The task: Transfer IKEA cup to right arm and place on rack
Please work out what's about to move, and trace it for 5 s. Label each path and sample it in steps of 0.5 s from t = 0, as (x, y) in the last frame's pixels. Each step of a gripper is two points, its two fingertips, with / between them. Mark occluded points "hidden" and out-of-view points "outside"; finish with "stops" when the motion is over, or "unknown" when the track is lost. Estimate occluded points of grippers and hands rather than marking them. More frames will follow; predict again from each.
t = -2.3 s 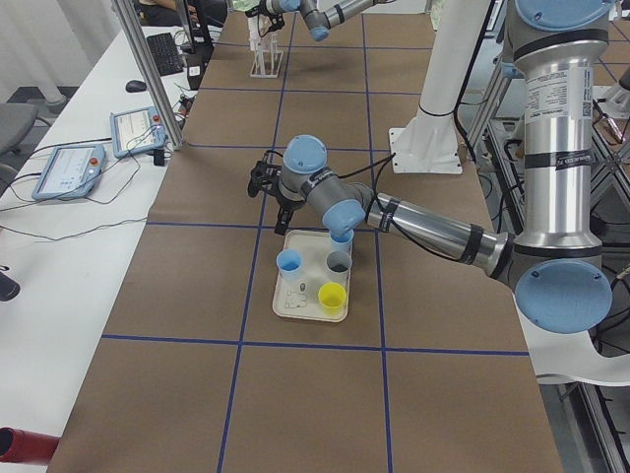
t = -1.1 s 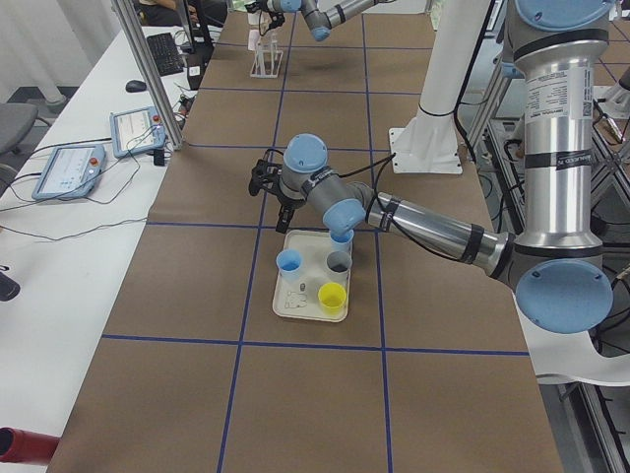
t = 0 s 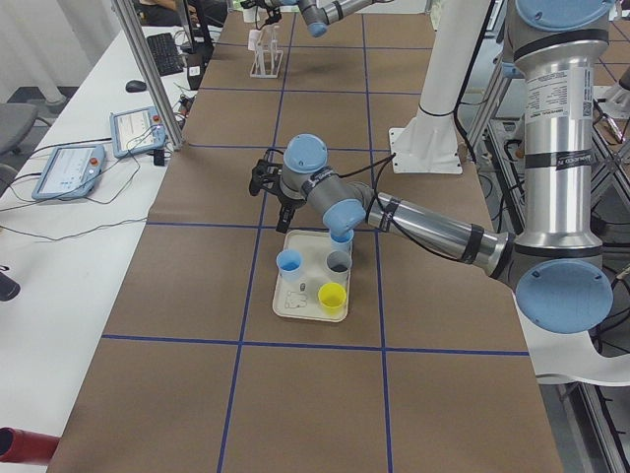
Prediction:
white cup: (250, 14) (248, 16) (247, 19) (250, 24) (251, 27) (251, 31) (251, 41) (251, 47) stops
robot's left gripper: (282, 227)/(291, 199) (282, 227)/(291, 199) (282, 227)/(291, 198) (282, 227)/(292, 198) (282, 227)/(292, 199) (282, 226)/(292, 198) (282, 226)/(292, 198) (282, 226)/(292, 198) (283, 229)/(292, 200) (287, 246)/(298, 218) (285, 277)/(297, 250)
robot's right gripper: outside/(242, 3) (247, 1)/(237, 3) (250, 12)/(240, 13) (255, 15)/(245, 16) (256, 16)/(245, 18) (255, 19)/(244, 20) (256, 21)/(245, 23) (258, 21)/(243, 23) (258, 21)/(242, 20) (266, 25)/(248, 14) (278, 46)/(263, 31)

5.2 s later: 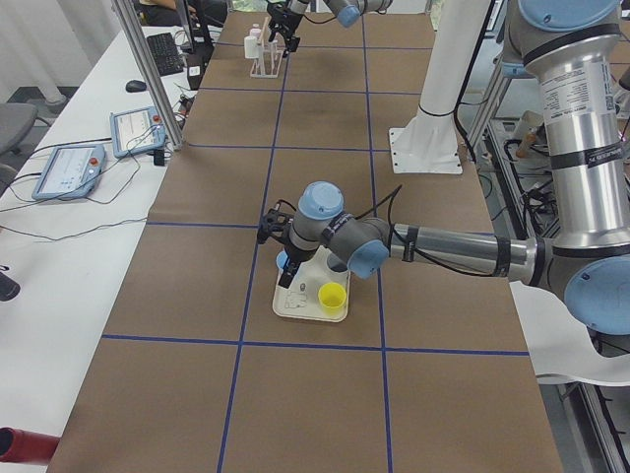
light blue cup: (289, 264) (289, 264) (289, 264) (288, 263) (285, 247) (277, 193) (272, 154) hidden hidden hidden hidden
robot's left gripper: (283, 282)/(295, 255) (278, 280)/(288, 255) (274, 281)/(283, 259) (280, 277)/(285, 262) (284, 263)/(285, 263) (276, 220)/(276, 219) (275, 146)/(275, 146) (290, 105)/(290, 104) (297, 95)/(297, 94) (304, 92)/(304, 91) (310, 92)/(310, 91)
robot's right gripper: (284, 56)/(271, 41) (298, 78)/(287, 64) (300, 81)/(289, 67) (300, 81)/(289, 67) (298, 80)/(287, 66) (288, 91)/(276, 77) (289, 104)/(275, 93) (297, 105)/(280, 94) (312, 103)/(292, 93) (325, 97)/(303, 90) (328, 93)/(306, 86)

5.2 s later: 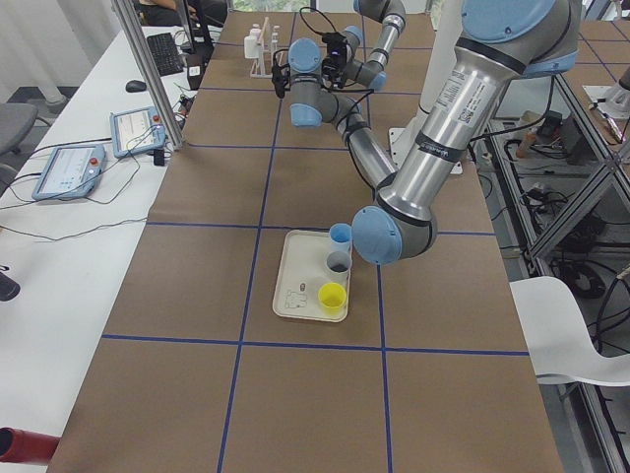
light blue cup: hidden hidden hidden hidden hidden (279, 63) hidden hidden hidden (301, 1) (290, 4)
robot's left gripper: (311, 92)/(311, 92) (312, 93)/(311, 92) (312, 93)/(311, 92) (312, 93)/(311, 87) (300, 103)/(296, 75) (281, 143)/(282, 114) (264, 193)/(271, 165) (257, 229)/(269, 201) (263, 237)/(275, 208) stops
robot's right gripper: (328, 92)/(306, 85) (327, 91)/(307, 85) (324, 91)/(308, 86) (323, 91)/(307, 86) (314, 91)/(299, 86) (296, 81)/(283, 72) (284, 47)/(273, 35) (274, 5)/outside outside outside outside

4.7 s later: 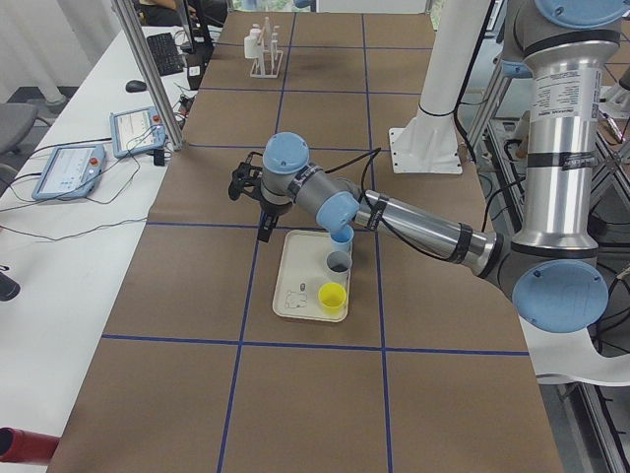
light blue cup: (301, 1) (281, 6) (261, 11) (254, 14) (253, 15) (252, 16) (253, 18) (254, 20) (254, 21) (255, 23) (256, 26)
robot's right gripper: outside outside (258, 3)/(247, 5) (258, 2)/(247, 5) (258, 5)/(246, 8) (258, 7)/(247, 10) stops

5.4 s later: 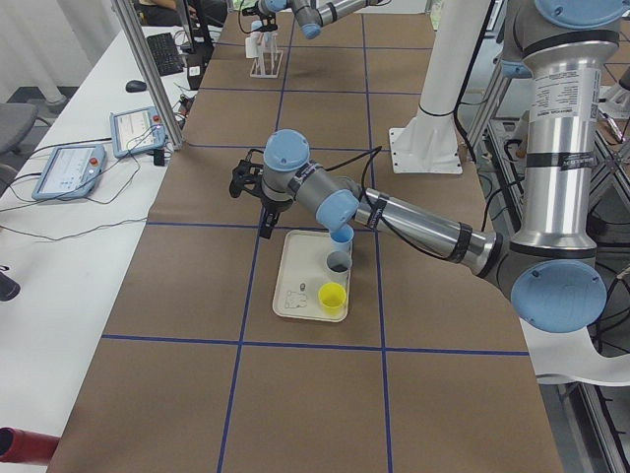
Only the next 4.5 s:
yellow cup: (333, 298) (333, 298) (333, 298) (333, 298) (333, 298) (333, 298) (333, 298) (334, 296) (325, 274) (307, 234)
robot's left gripper: (267, 233)/(278, 204) (267, 233)/(278, 204) (267, 235)/(278, 206) (279, 256)/(290, 228) (297, 299)/(307, 272) (313, 322)/(323, 295) (321, 321)/(331, 296) (328, 308)/(329, 306) (328, 297)/(328, 296) (305, 256)/(305, 255)
robot's right gripper: (263, 10)/(247, 13) (262, 13)/(245, 13) (279, 27)/(262, 18) (301, 44)/(287, 35) (309, 60)/(297, 53) (310, 62)/(298, 55) (310, 62)/(298, 55) (310, 62)/(298, 55) (309, 62)/(296, 55) (303, 66)/(289, 58)

